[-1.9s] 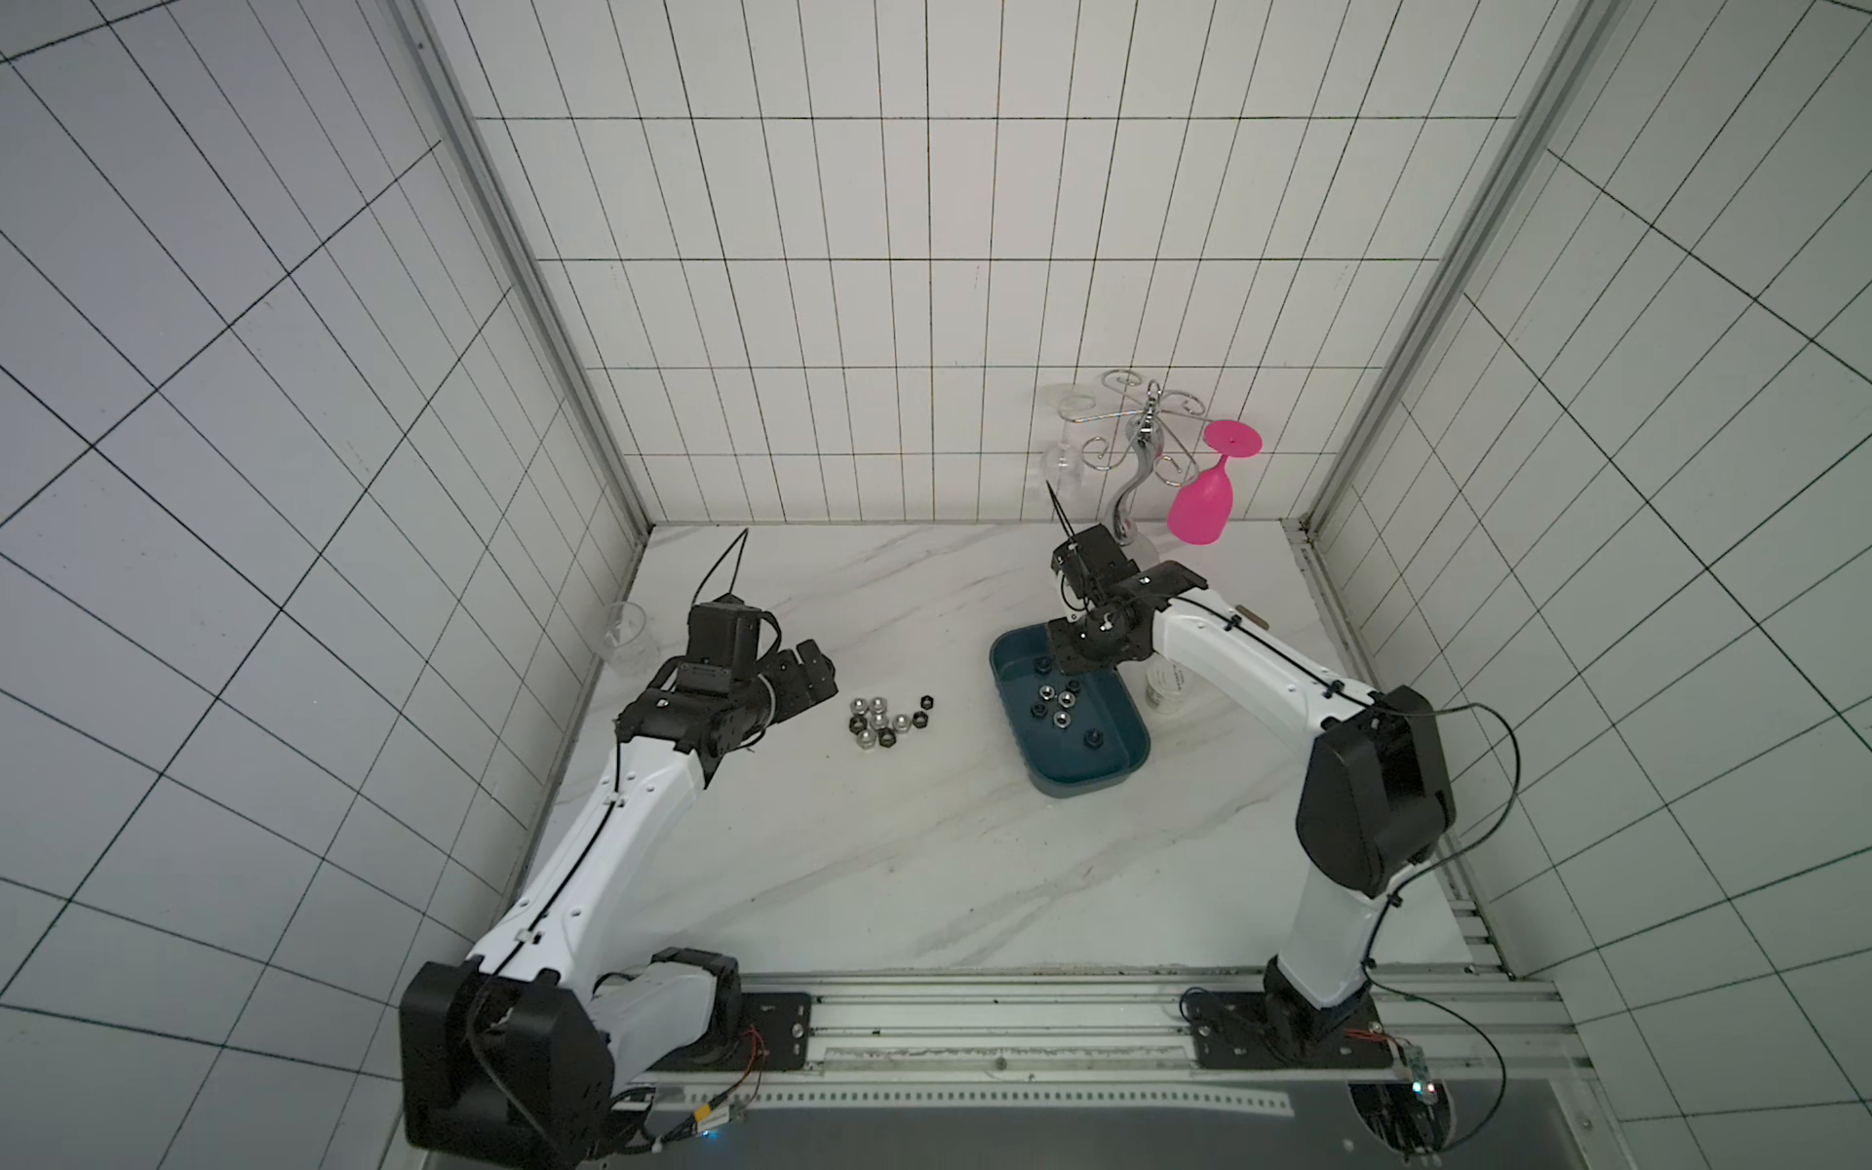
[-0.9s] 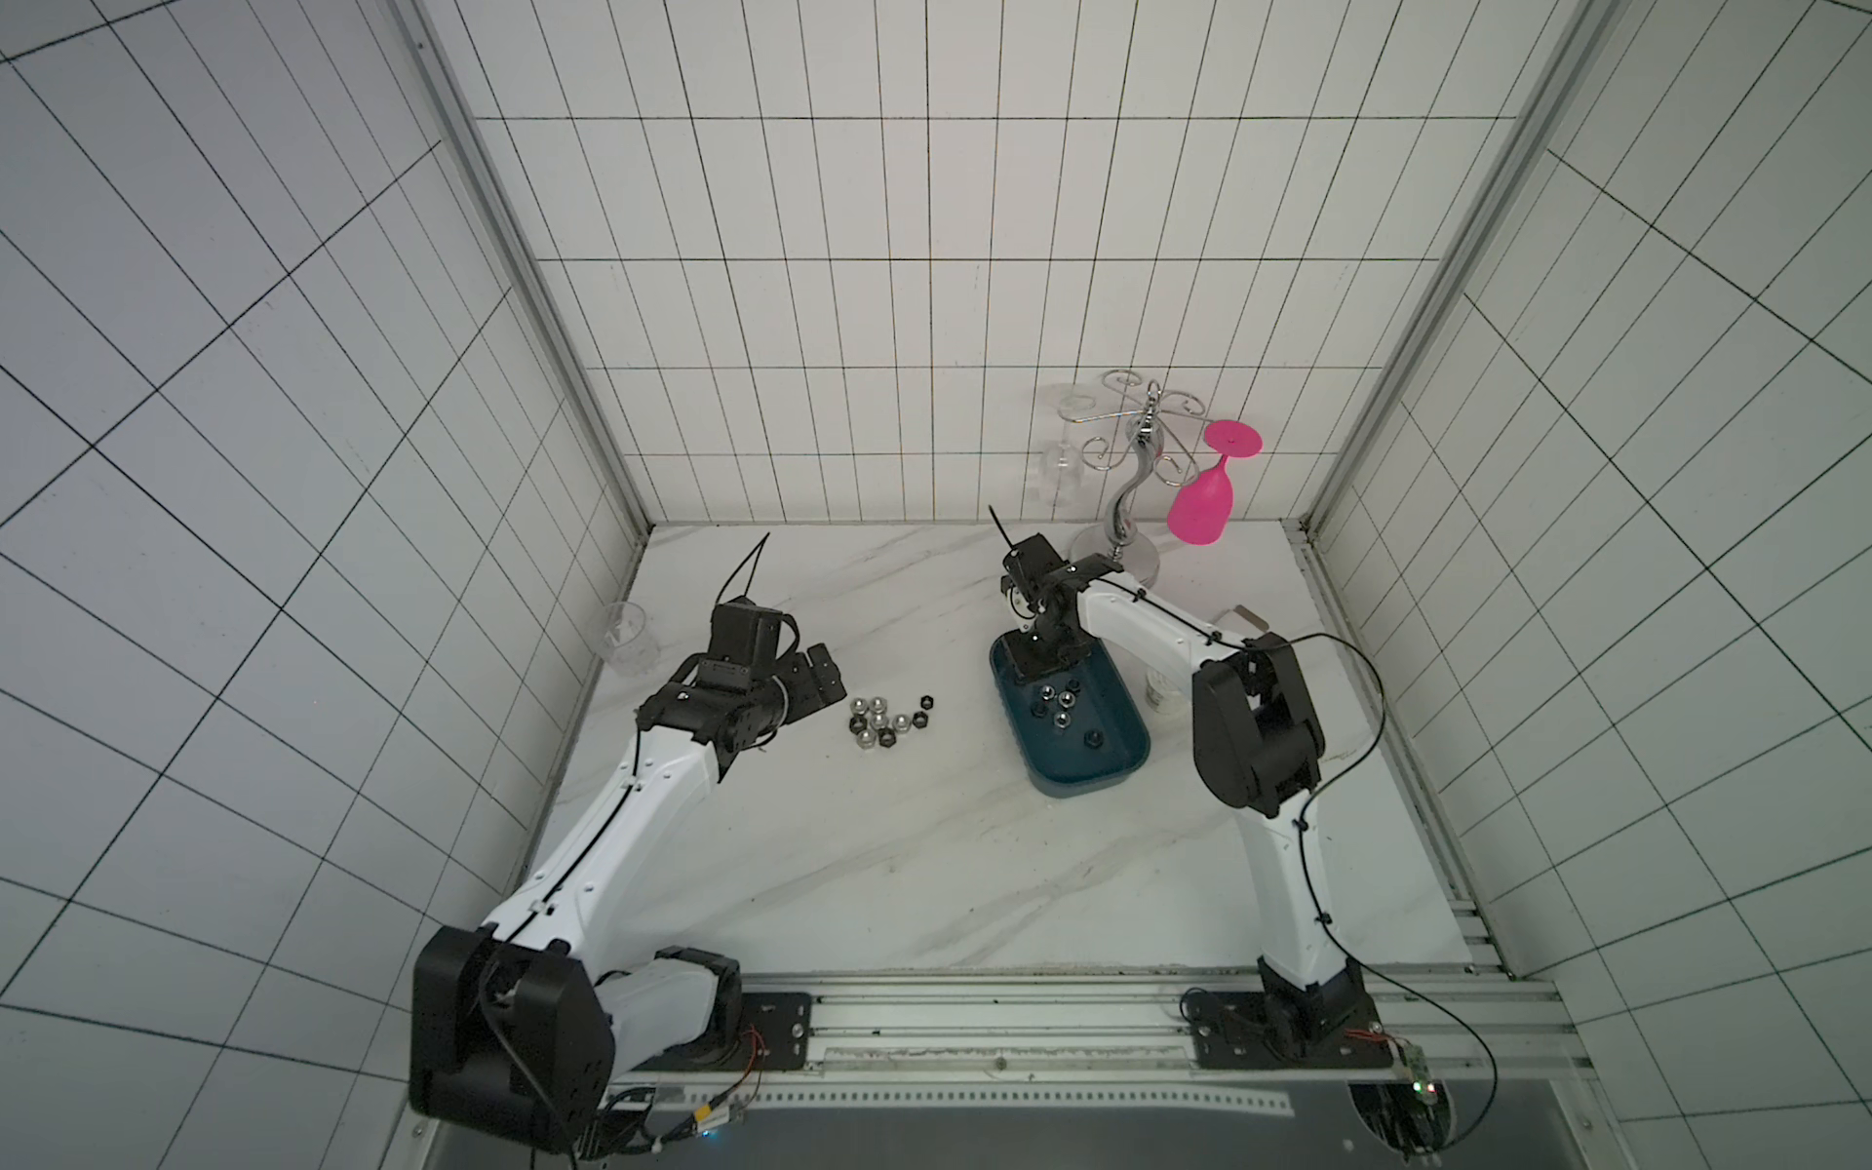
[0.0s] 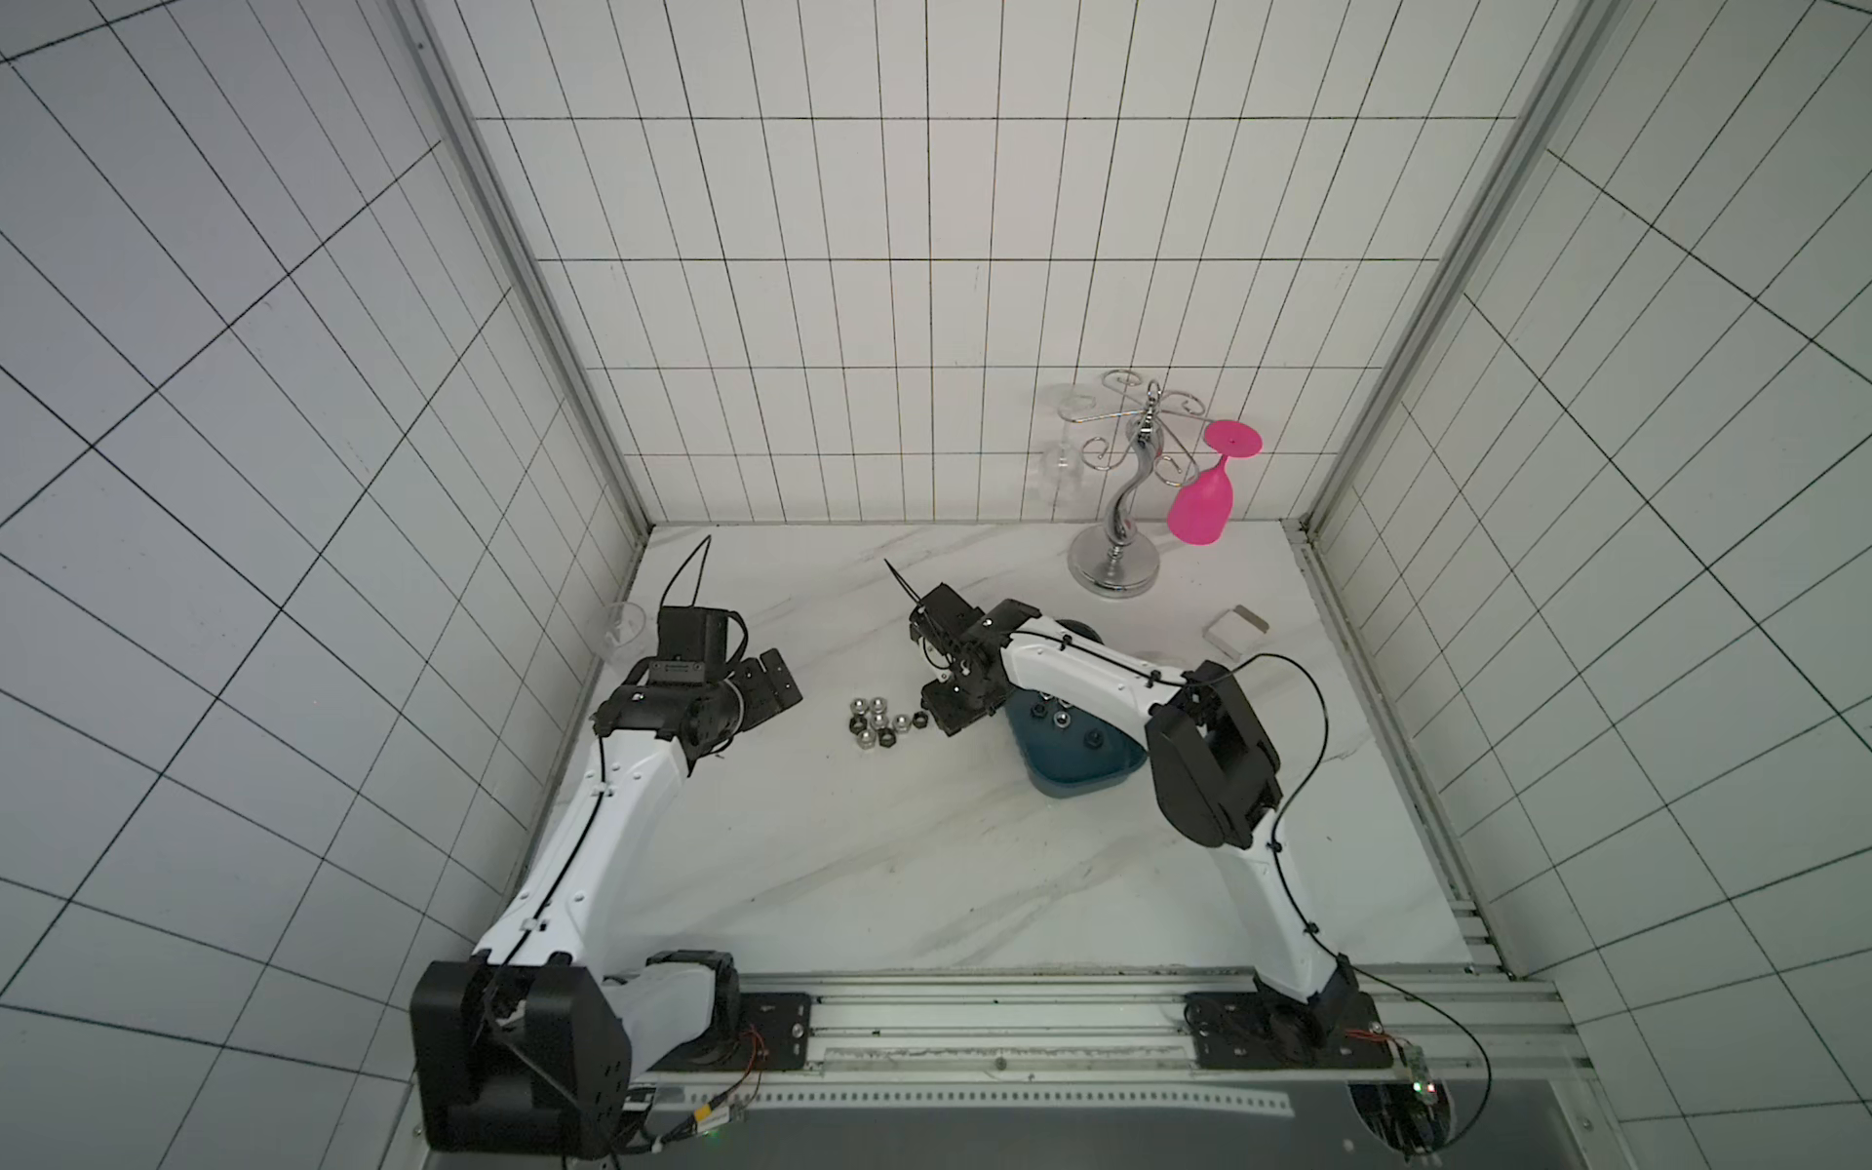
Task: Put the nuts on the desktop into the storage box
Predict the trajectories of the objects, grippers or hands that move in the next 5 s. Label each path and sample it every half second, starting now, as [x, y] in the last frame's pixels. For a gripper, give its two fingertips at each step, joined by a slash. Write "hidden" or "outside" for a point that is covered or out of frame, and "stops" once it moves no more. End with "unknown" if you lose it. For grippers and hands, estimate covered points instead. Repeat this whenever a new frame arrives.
black nut: [918, 720] hidden hidden hidden hidden hidden [1041, 664] hidden hidden hidden hidden
robot's right gripper: [938, 725]/[965, 710] [914, 733]/[939, 717] [913, 722]/[925, 714] [931, 675]/[943, 669] [1058, 644]/[1071, 642] [1061, 673]/[1078, 669] [1050, 643]/[1077, 636] [929, 711]/[958, 694] [910, 731]/[936, 713] [896, 733]/[921, 714] [890, 721]/[904, 710]

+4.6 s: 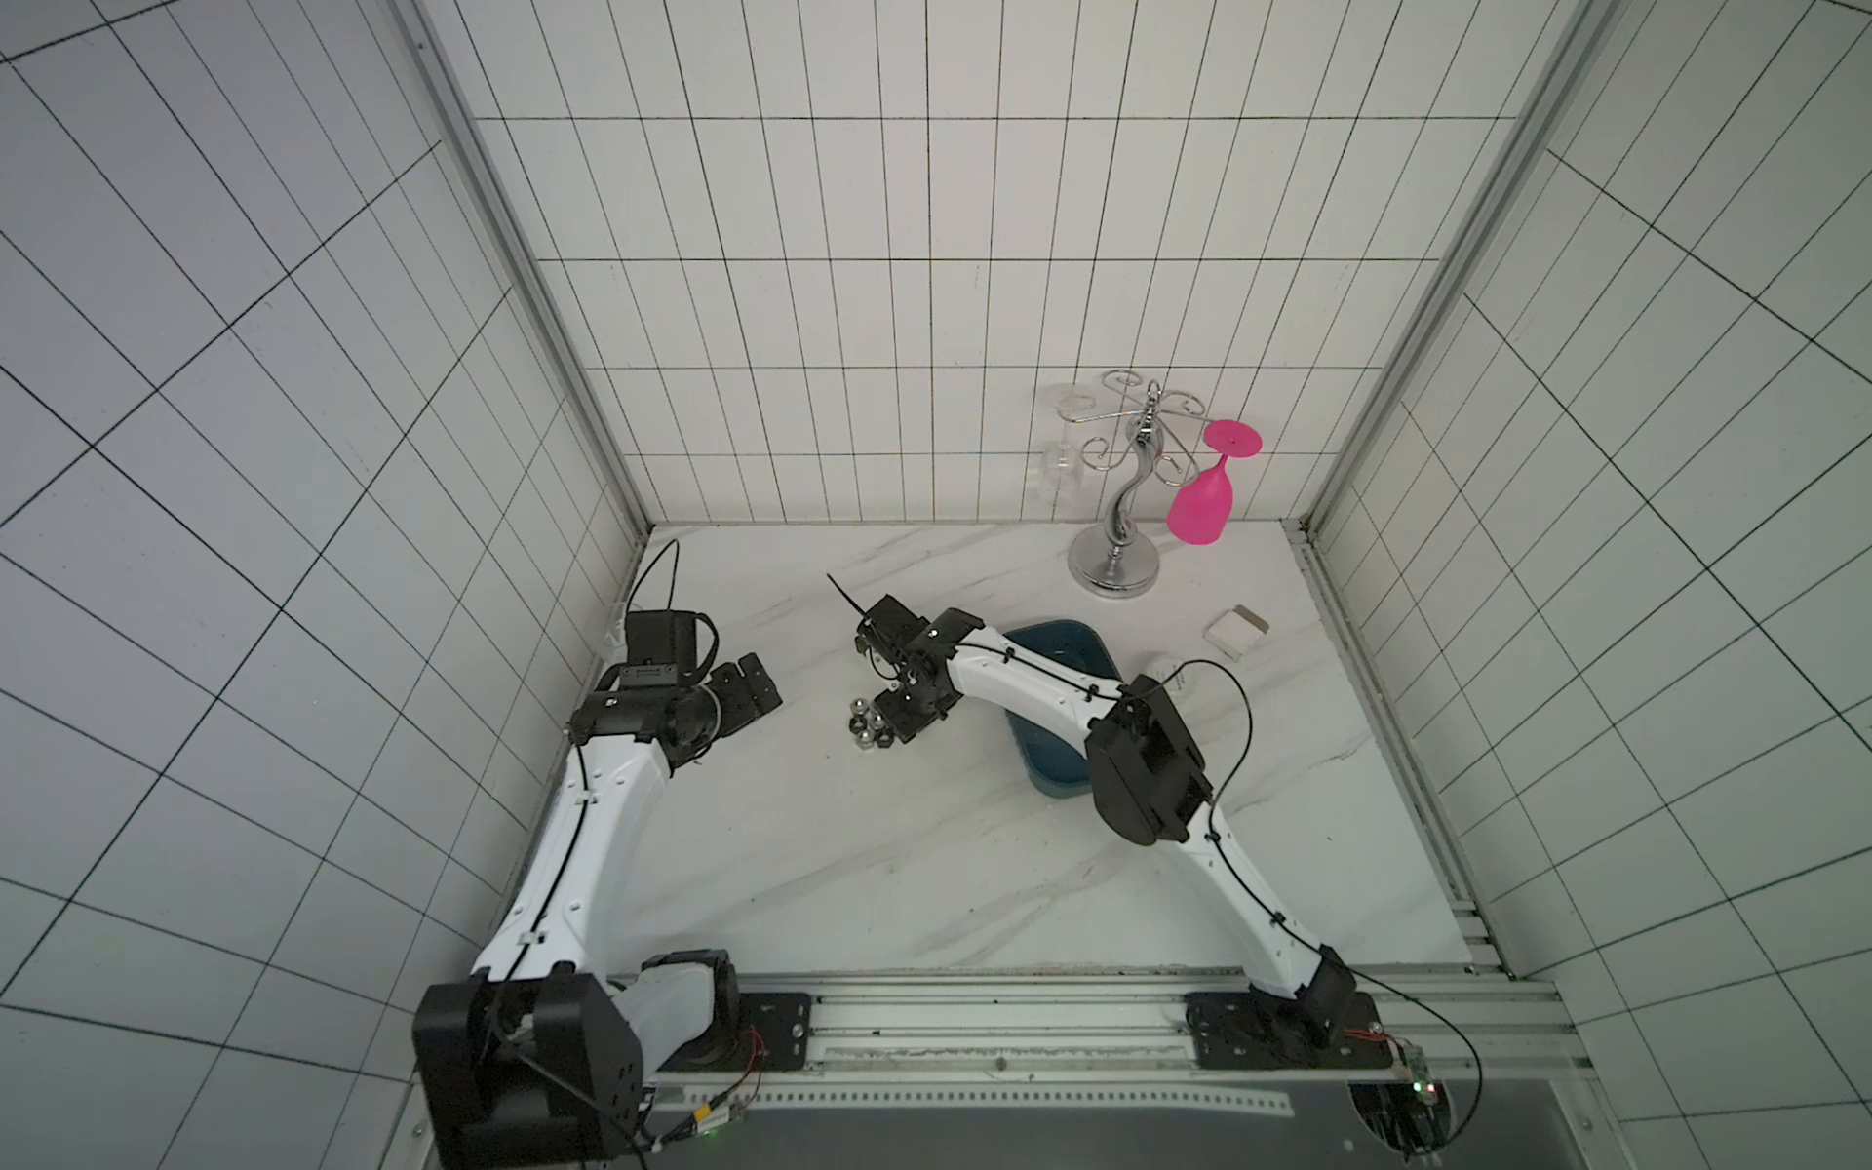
robot's left gripper: [707, 727]/[771, 686] [701, 729]/[765, 689] [727, 716]/[785, 675] [782, 716]/[839, 679] [779, 704]/[838, 668] [776, 704]/[836, 668] [767, 710]/[829, 674] [744, 718]/[807, 680] [739, 722]/[803, 684] [742, 721]/[805, 684] [788, 712]/[853, 681]
robot's right gripper: [893, 732]/[918, 713] [891, 720]/[904, 711] [932, 667]/[947, 660] [1067, 653]/[1083, 651] [1058, 672]/[1085, 667] [1048, 634]/[1081, 629] [946, 708]/[977, 694] [917, 693]/[947, 680] [918, 706]/[936, 696] [932, 699]/[943, 694] [1048, 681]/[1060, 678]

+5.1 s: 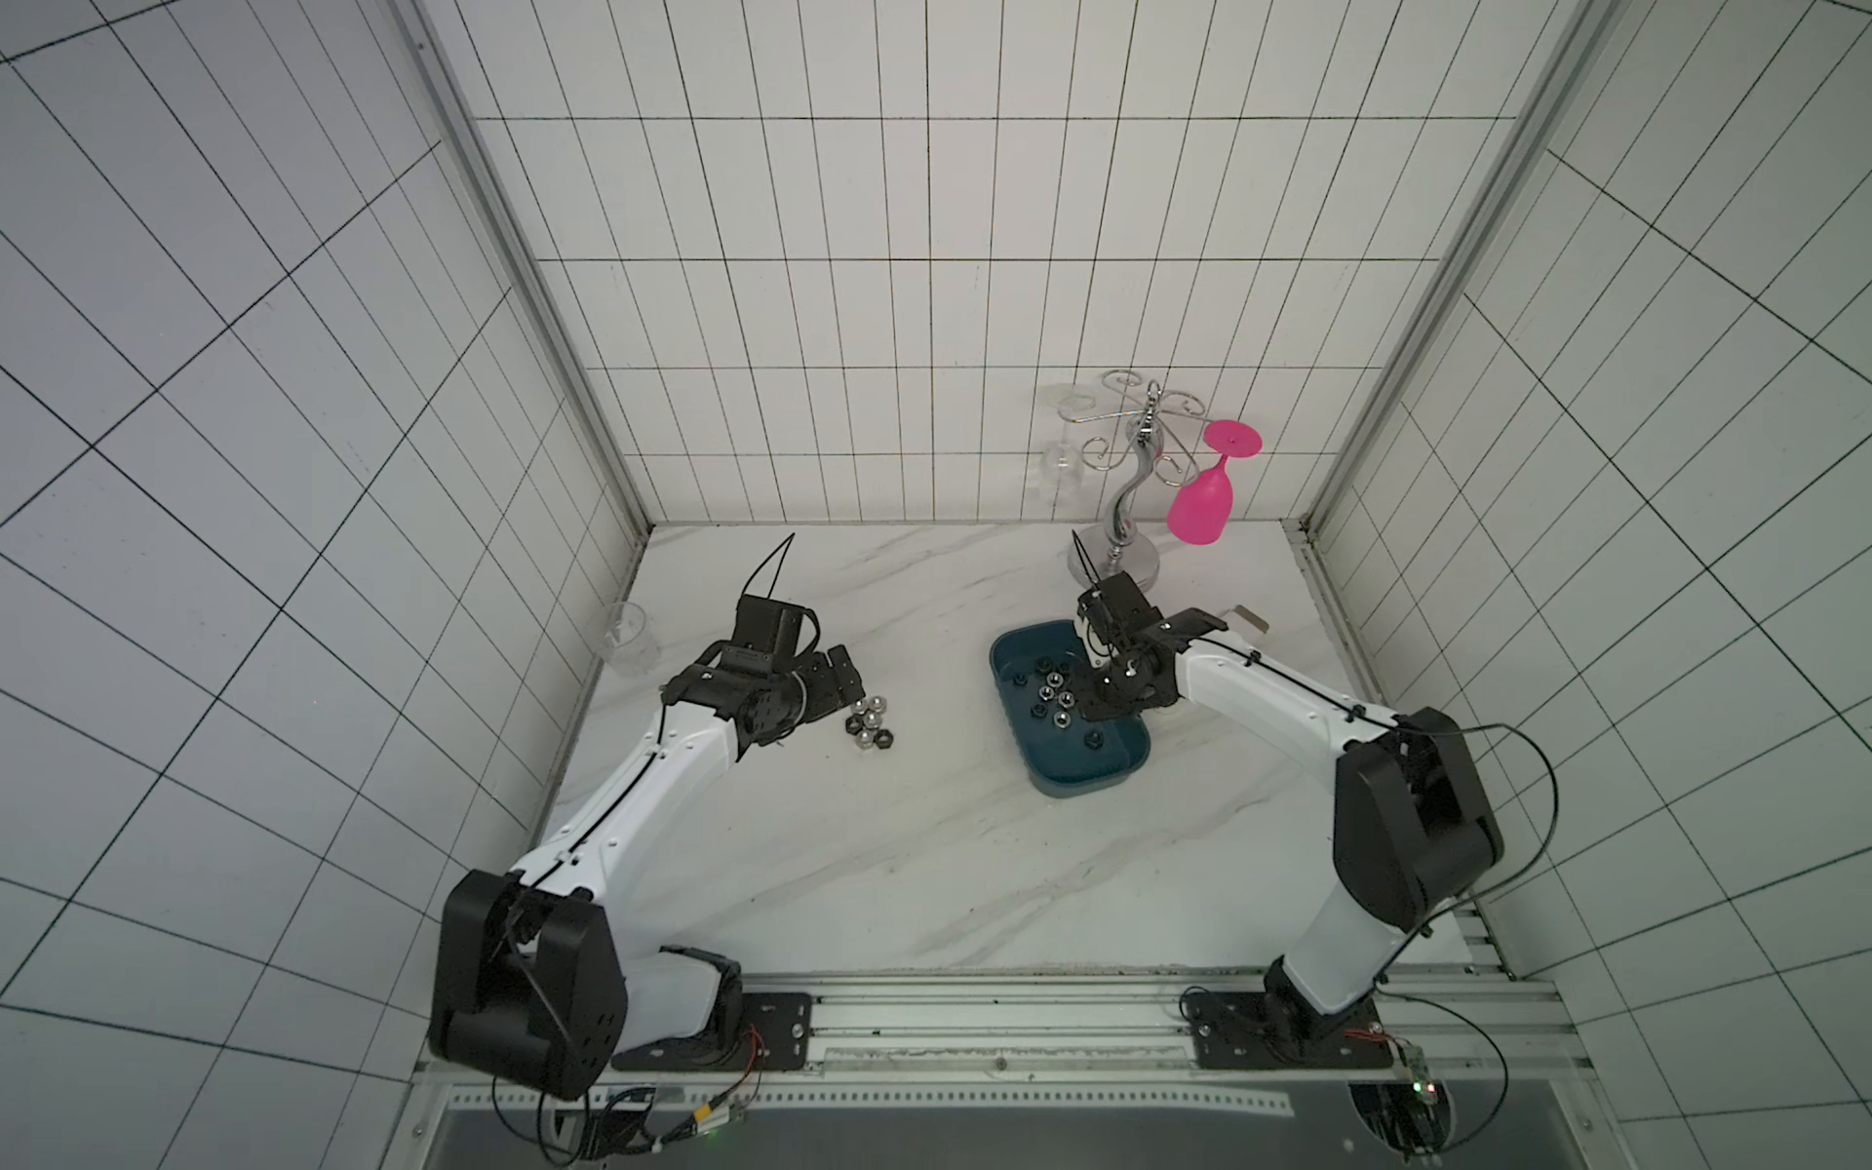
black nut: [883, 737] [883, 737] [883, 737] [883, 737] hidden hidden hidden hidden hidden hidden [1015, 705]
robot's left gripper: [794, 710]/[857, 678] [796, 696]/[860, 664] [792, 696]/[856, 665] [772, 703]/[836, 668] [729, 718]/[792, 676] [712, 724]/[776, 681] [709, 723]/[774, 681] [758, 707]/[820, 672] [799, 704]/[861, 674] stops
robot's right gripper: [1083, 706]/[1096, 704] [1099, 710]/[1115, 709] [1083, 696]/[1110, 694] [955, 724]/[986, 709] [893, 755]/[925, 735] [877, 751]/[905, 731] [891, 749]/[903, 741] [978, 666]/[992, 661] [1038, 690]/[1052, 688] [1020, 688]/[1041, 684] [1018, 669]/[1044, 663]

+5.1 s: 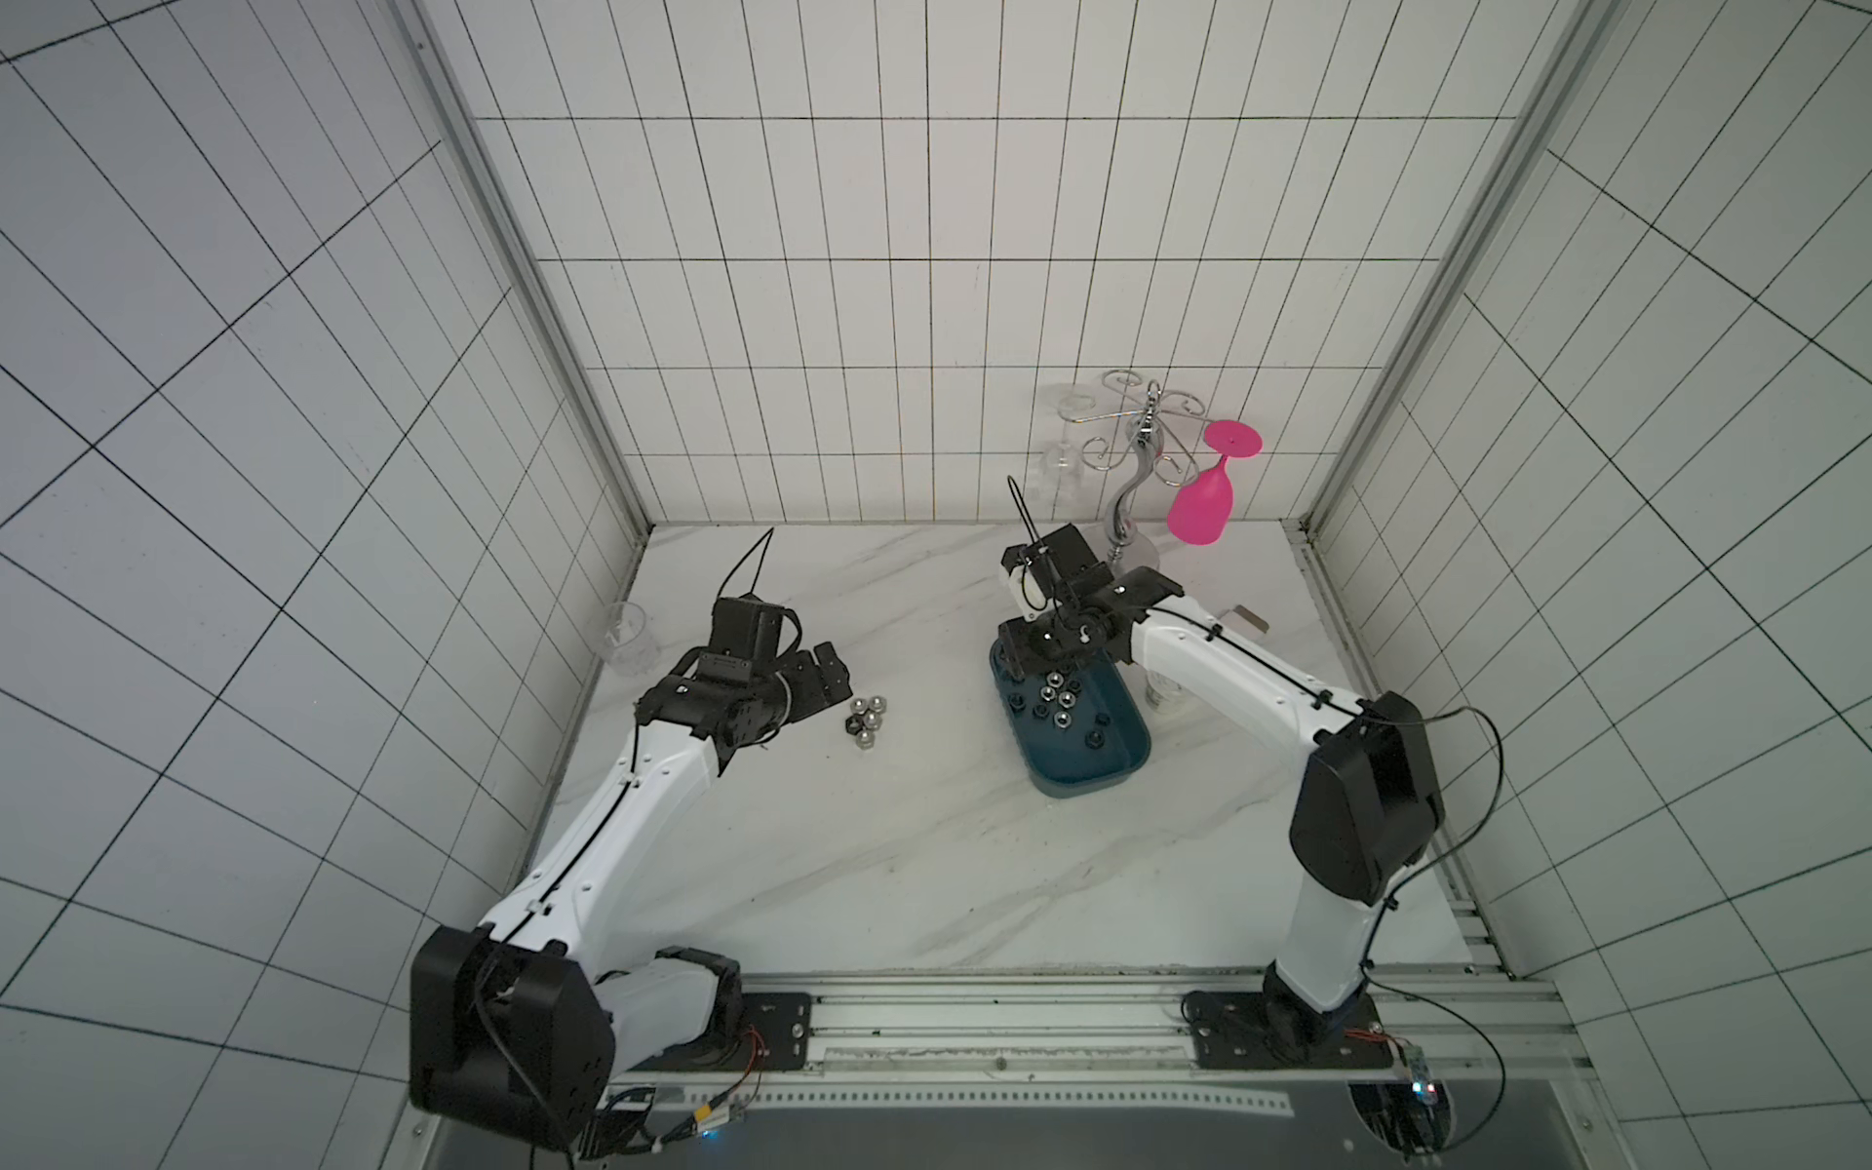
silver nut: [866, 737] [866, 737] hidden hidden hidden hidden hidden hidden [1030, 690] [1030, 690] hidden
robot's left gripper: [779, 703]/[844, 672] [716, 714]/[780, 672] [698, 721]/[763, 676] [695, 723]/[760, 678] [696, 721]/[761, 676] [752, 714]/[813, 675] [758, 711]/[819, 673] [756, 704]/[817, 666] [739, 704]/[803, 667] [708, 727]/[773, 686] [710, 737]/[775, 696]
robot's right gripper: [996, 661]/[1026, 652] [897, 734]/[931, 716] [852, 754]/[888, 732] [853, 749]/[884, 729] [874, 747]/[888, 737] [998, 643]/[1015, 639] [1035, 684]/[1051, 682] [1024, 689]/[1049, 685] [993, 664]/[1024, 656] [913, 699]/[947, 683] [893, 709]/[925, 691]

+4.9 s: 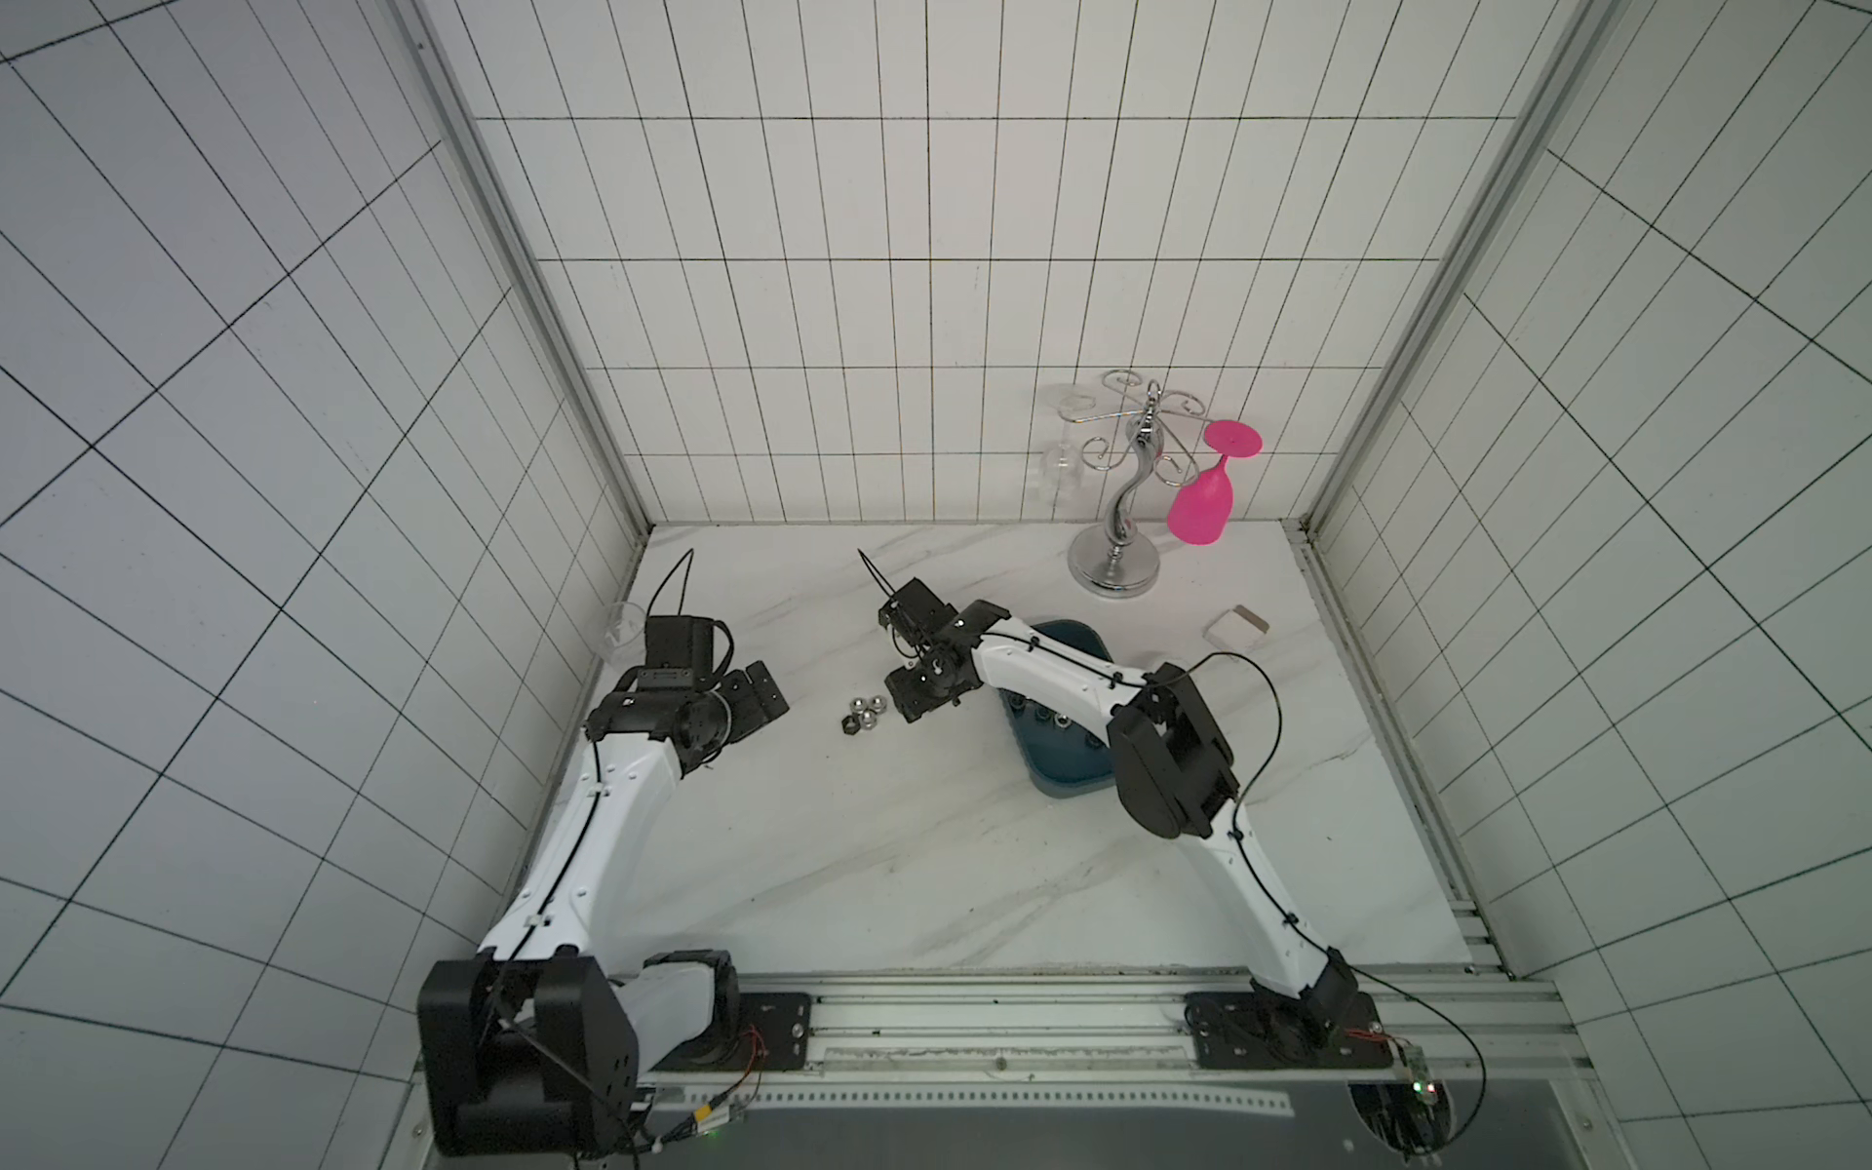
robot's left gripper: [710, 737]/[775, 696] [711, 739]/[776, 699] [705, 740]/[770, 701] [727, 730]/[790, 692] [777, 708]/[838, 675] [785, 704]/[846, 670] [766, 708]/[830, 673] [705, 727]/[768, 683] [707, 730]/[770, 687] [700, 732]/[765, 690] [721, 727]/[782, 685]
robot's right gripper: [898, 707]/[930, 690] [875, 721]/[906, 702] [872, 708]/[884, 700] [922, 675]/[936, 669] [1073, 692]/[1089, 690] [1080, 717]/[1102, 714] [1039, 688]/[1073, 681] [901, 715]/[936, 698] [860, 731]/[892, 709] [849, 729]/[874, 711] [891, 721]/[904, 712]

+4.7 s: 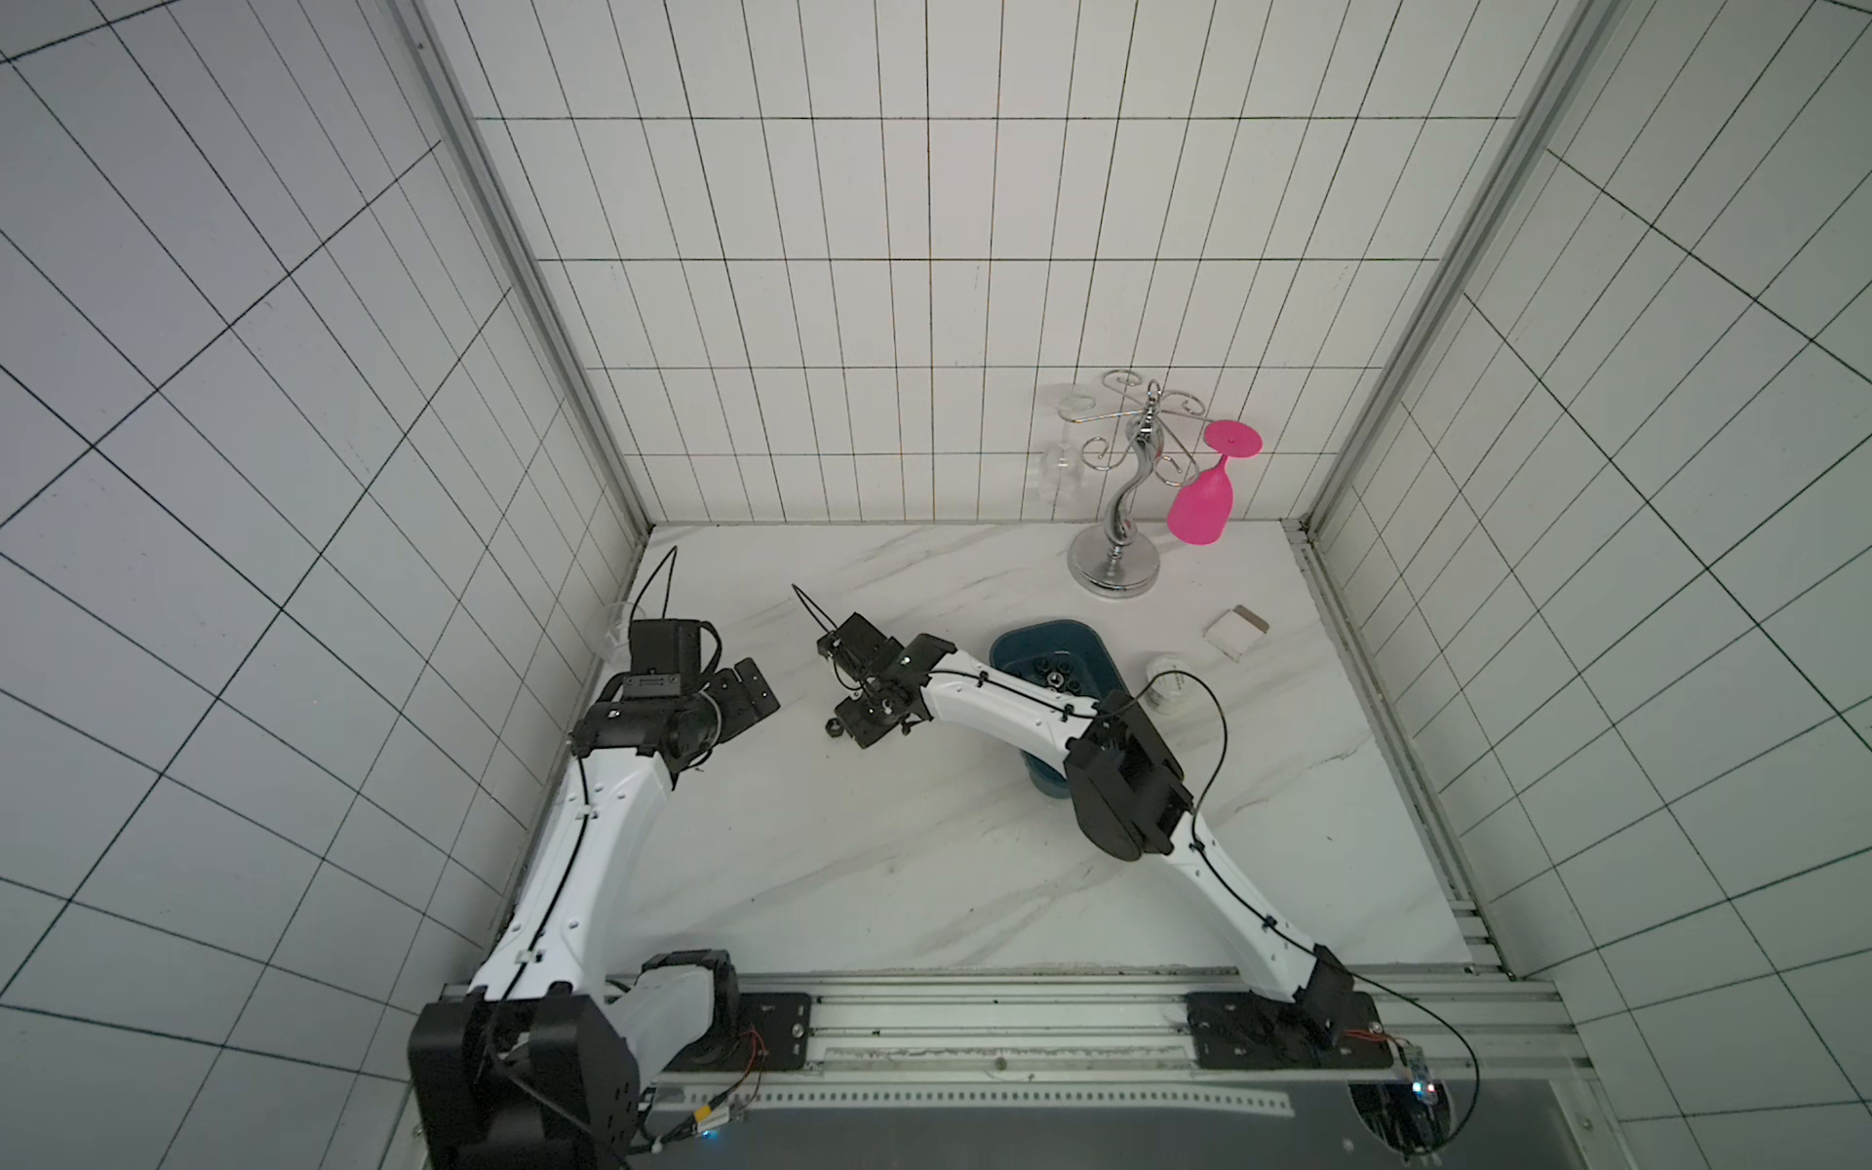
robot's left gripper: [699, 732]/[764, 690] [756, 714]/[816, 676] [794, 707]/[854, 674] [787, 701]/[849, 669] [782, 702]/[846, 670] [717, 710]/[775, 664] [669, 740]/[726, 684] [653, 753]/[711, 696] [653, 753]/[712, 697] [672, 745]/[729, 692] [773, 720]/[834, 683]
robot's right gripper: [856, 725]/[868, 716] [946, 653]/[961, 647] [1059, 654]/[1073, 652] [1035, 670]/[1051, 667] [1019, 677]/[1047, 671] [911, 680]/[945, 663] [839, 731]/[873, 707] [821, 739]/[851, 715] [827, 733]/[839, 723] [869, 712]/[882, 703] [1057, 640]/[1072, 639]

